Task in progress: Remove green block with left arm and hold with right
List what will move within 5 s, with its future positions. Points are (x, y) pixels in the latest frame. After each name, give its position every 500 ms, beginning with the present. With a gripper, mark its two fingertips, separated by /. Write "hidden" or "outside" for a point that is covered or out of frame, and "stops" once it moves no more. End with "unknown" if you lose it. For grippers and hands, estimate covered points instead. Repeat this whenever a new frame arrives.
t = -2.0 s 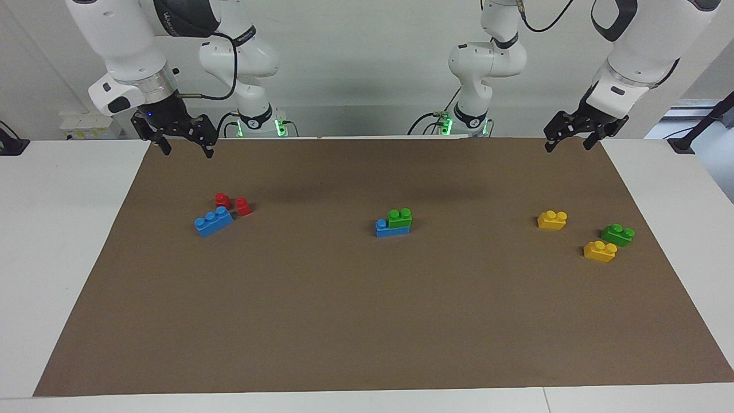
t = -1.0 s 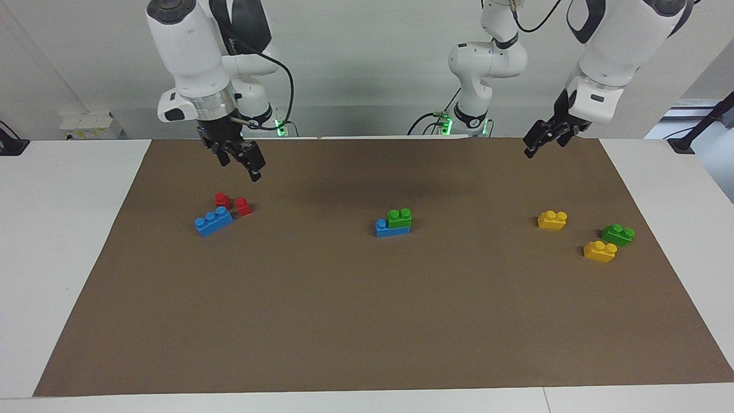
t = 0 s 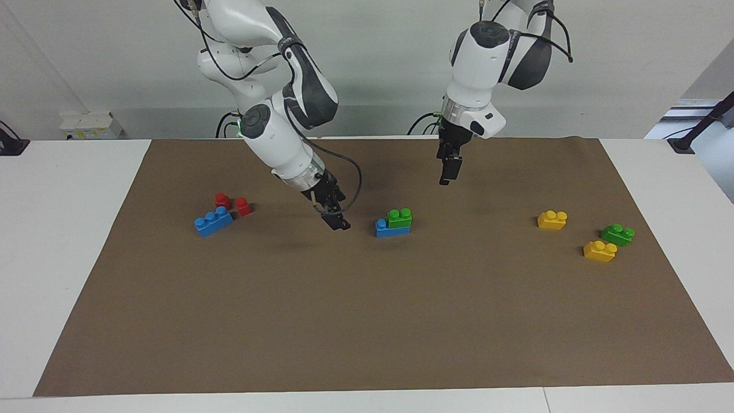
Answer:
green block: (399, 218) (399, 218) (399, 218) (399, 219) (399, 220) (399, 221) (398, 224) (402, 219) (426, 200) (482, 202) (533, 215)
long blue block: (392, 228) (392, 228) (392, 228) (392, 229) (392, 231) (392, 231) (391, 233) (393, 233) (383, 234) (286, 238) (235, 241)
robot's left gripper: (445, 184)/(442, 159) (425, 209)/(416, 185) (421, 222)/(409, 199) (414, 228)/(401, 205) (413, 232)/(400, 210) (410, 231)/(401, 214) (406, 228)/(402, 219) (410, 224)/(406, 215) (433, 204)/(430, 195) (495, 208)/(494, 198) (546, 217)/(546, 207)
robot's right gripper: (342, 201)/(346, 227) (366, 212)/(370, 237) (378, 216)/(383, 240) (384, 222)/(387, 239) (385, 227)/(387, 236) (385, 227)/(387, 236) (384, 230)/(385, 239) (385, 230)/(387, 239) (378, 232)/(380, 242) (272, 236)/(273, 246) (218, 239)/(218, 249)

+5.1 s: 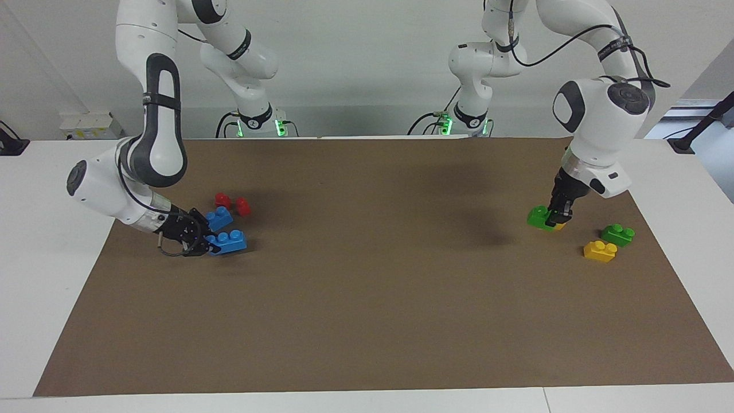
green block: (542, 218) (554, 248) (555, 268) stops
robot's left gripper: (551, 223)/(551, 213) (566, 256)/(567, 247) (563, 276)/(563, 266) (566, 283)/(570, 261) (571, 276)/(583, 254) (578, 229)/(603, 213) (571, 172)/(607, 167) (568, 145)/(605, 142) (562, 144)/(598, 142) stops
robot's right gripper: (219, 240)/(219, 250) (225, 243)/(225, 252) (224, 236)/(224, 257) (208, 226)/(215, 251) (178, 183)/(206, 196) (157, 155)/(196, 158) (162, 163)/(202, 165) (160, 165)/(200, 168) (152, 163)/(193, 166) stops

